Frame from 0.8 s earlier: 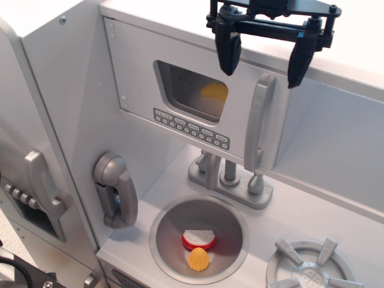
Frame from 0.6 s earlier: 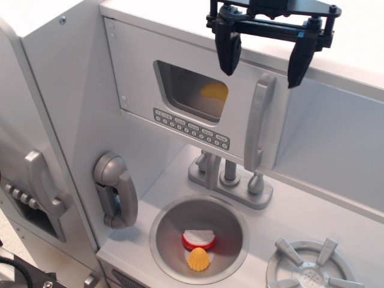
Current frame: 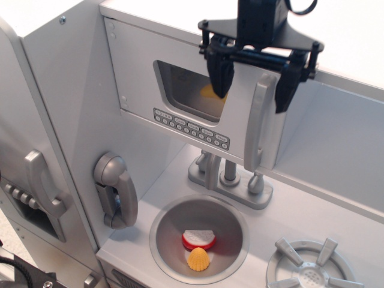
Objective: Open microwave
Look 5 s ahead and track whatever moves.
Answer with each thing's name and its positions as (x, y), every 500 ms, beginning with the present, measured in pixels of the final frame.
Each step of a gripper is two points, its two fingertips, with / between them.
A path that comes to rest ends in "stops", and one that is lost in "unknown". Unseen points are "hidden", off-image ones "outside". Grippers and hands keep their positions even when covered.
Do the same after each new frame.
white microwave door: (196, 94) (196, 94) (194, 96) (187, 106) (178, 116) (184, 112) (184, 112) (182, 113) (172, 120) (113, 141) (59, 140)
black robot gripper: (221, 98)/(280, 112) (230, 107)/(277, 119) (239, 114)/(268, 121) (219, 131)/(241, 138) (186, 140)/(234, 162) (228, 153)/(298, 180) (310, 173)/(383, 193) (283, 130)/(348, 150) (231, 118)/(284, 139) (139, 121)/(187, 139) (67, 134)/(110, 157)

